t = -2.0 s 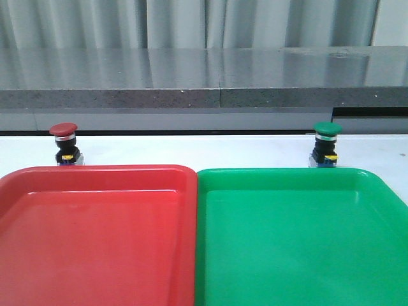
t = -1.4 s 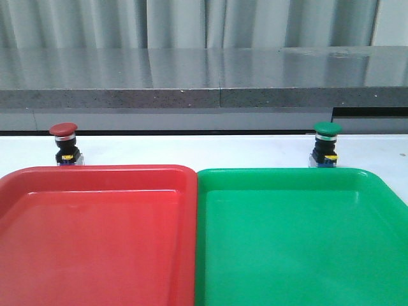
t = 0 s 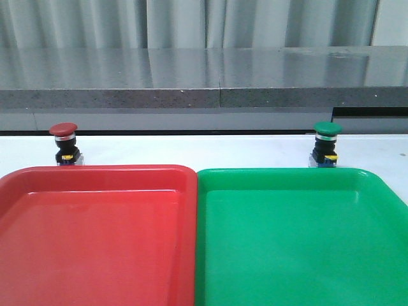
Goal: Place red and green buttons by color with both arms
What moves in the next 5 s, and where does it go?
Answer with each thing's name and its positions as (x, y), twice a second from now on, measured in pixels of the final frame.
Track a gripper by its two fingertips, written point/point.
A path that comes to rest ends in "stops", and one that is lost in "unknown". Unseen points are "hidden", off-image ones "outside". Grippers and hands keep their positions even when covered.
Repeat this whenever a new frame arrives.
red push button: (66, 145) (66, 145) (66, 145) (66, 145) (66, 145) (67, 145) (69, 145) (71, 144) (76, 146) (80, 150) (79, 166)
left gripper: outside outside outside outside (27, 91)/(88, 87) (37, 106)/(87, 104) (53, 132)/(85, 133) (57, 135)/(87, 135) (60, 135)/(93, 132) (63, 138)/(98, 133) (62, 153)/(98, 148)

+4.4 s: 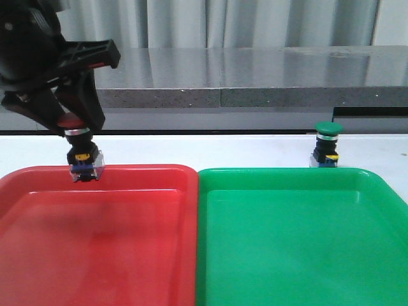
red push button: (80, 147) (79, 163) (78, 178) (76, 190) (72, 190) (68, 190) stops
left gripper: (63, 135)/(98, 130) (62, 150)/(98, 145) (62, 165)/(99, 161) (58, 171)/(99, 166) (44, 137)/(100, 130) (33, 111)/(100, 102) outside outside outside outside outside

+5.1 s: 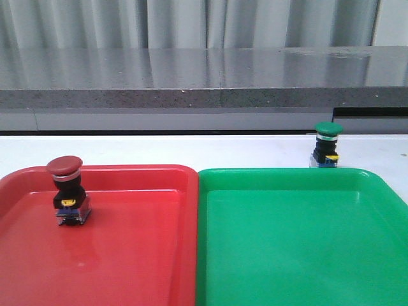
right gripper: outside outside outside outside outside outside outside outside (359, 78)/(392, 79) (320, 109)/(363, 109) (319, 137)/(349, 137)

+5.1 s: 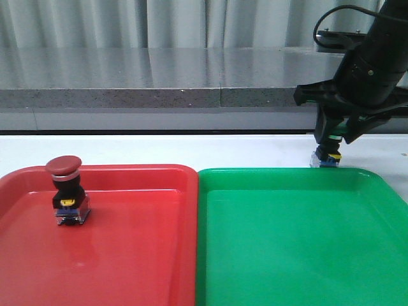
green push button: (329, 147) (320, 151) (312, 156) (303, 186) stops
right gripper: (319, 142)/(347, 143) (309, 143)/(340, 144) (299, 145)/(334, 146) (290, 169)/(326, 169) (287, 128)/(337, 129) (284, 96)/(346, 97) outside outside outside outside outside

